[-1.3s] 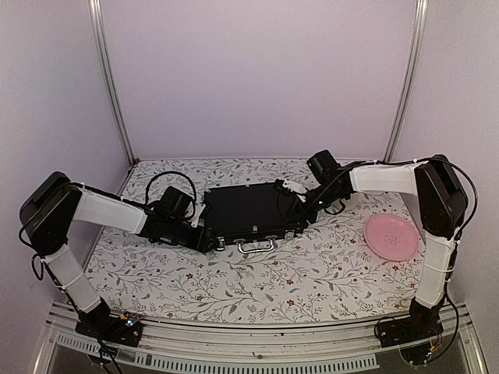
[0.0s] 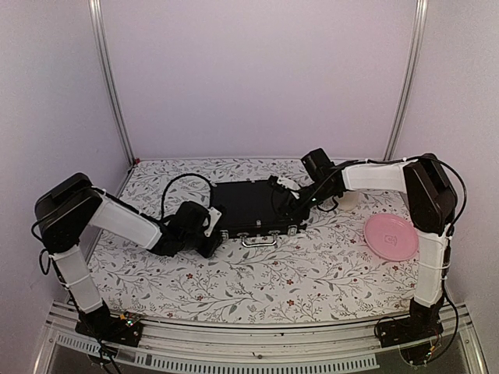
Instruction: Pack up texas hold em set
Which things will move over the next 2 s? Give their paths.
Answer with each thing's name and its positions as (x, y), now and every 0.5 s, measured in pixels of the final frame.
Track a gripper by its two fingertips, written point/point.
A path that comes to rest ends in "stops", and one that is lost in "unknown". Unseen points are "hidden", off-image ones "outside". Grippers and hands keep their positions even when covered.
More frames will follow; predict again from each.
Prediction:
robot's left gripper: (209, 233)/(221, 242) (199, 202)/(220, 214) (187, 153)/(216, 166) (167, 161)/(195, 167) (155, 149)/(185, 156)
robot's right gripper: (275, 225)/(279, 214) (283, 221)/(288, 209) (313, 167)/(325, 151) (338, 130)/(364, 119) (333, 146)/(357, 136)

